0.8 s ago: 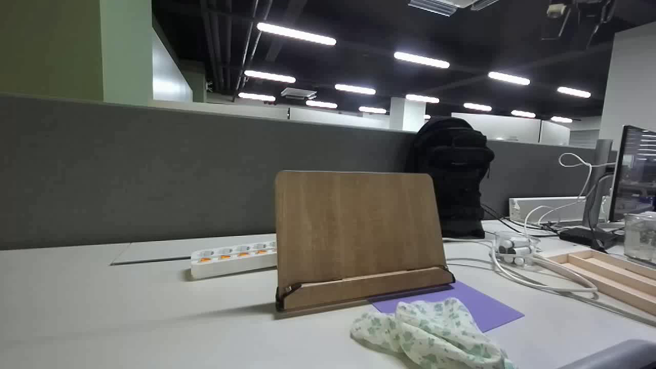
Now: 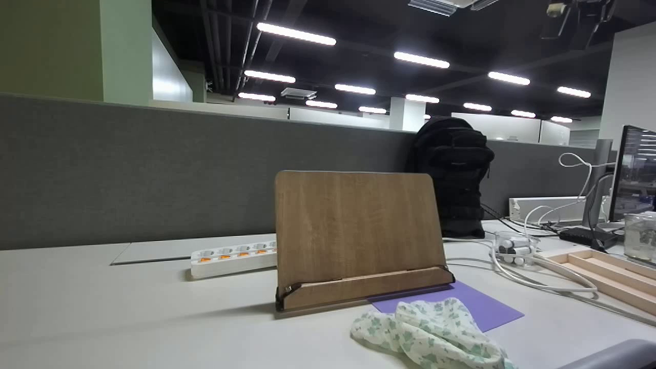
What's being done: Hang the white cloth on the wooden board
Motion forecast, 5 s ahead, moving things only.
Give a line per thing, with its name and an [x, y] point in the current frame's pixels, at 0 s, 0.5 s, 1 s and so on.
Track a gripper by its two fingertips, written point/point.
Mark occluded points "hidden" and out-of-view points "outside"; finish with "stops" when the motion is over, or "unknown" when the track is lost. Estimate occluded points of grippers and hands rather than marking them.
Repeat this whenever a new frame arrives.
white cloth with green print: [439, 336] [439, 336] [439, 336] [439, 336] [439, 336] [439, 336] [439, 336] [438, 338] [430, 336] [410, 314] [377, 267]
gripper: [575, 49]/[551, 37] [538, 86]/[519, 76] [478, 148]/[456, 152] [471, 193]/[448, 206] [460, 194]/[435, 209] [462, 236]/[435, 258] [470, 287]/[445, 314] [463, 323]/[442, 346] [449, 339]/[442, 346] [412, 302]/[411, 303] [371, 226]/[370, 226]

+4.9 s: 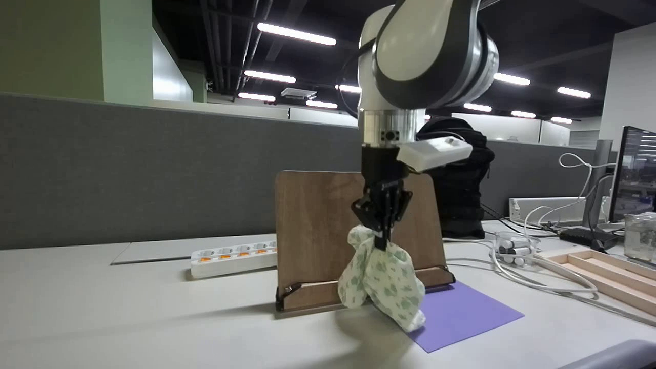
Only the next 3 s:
white cloth with green print: [382, 278] [362, 236] [348, 204] [354, 194] [365, 180] [365, 197] [366, 200]
gripper: [382, 247]/[381, 248] [352, 178]/[351, 178] [351, 160]/[350, 161] [358, 147]/[357, 147] [367, 137]/[366, 137] [366, 153]/[359, 155] [370, 148]/[347, 153]

